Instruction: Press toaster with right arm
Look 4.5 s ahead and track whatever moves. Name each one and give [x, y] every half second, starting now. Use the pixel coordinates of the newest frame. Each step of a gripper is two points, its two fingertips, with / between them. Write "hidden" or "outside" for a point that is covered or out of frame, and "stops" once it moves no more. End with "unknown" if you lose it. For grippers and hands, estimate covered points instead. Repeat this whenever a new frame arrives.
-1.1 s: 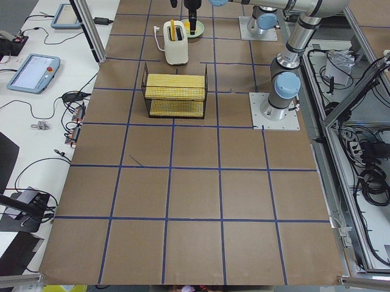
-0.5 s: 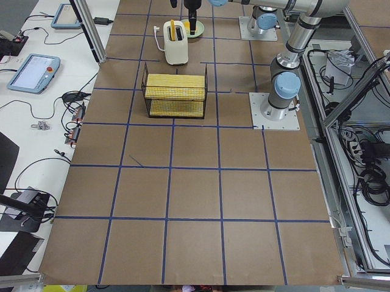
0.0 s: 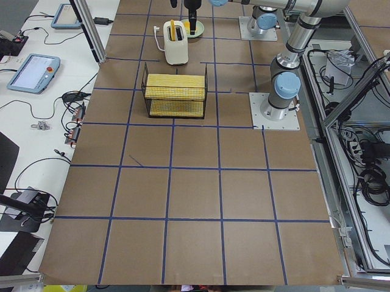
left gripper: [173, 7]/[175, 7] [173, 7]/[175, 7] [173, 7]/[175, 7] [173, 13]/[175, 13] [173, 18]/[175, 18] [173, 24]/[175, 24] [172, 26]/[174, 26] stops

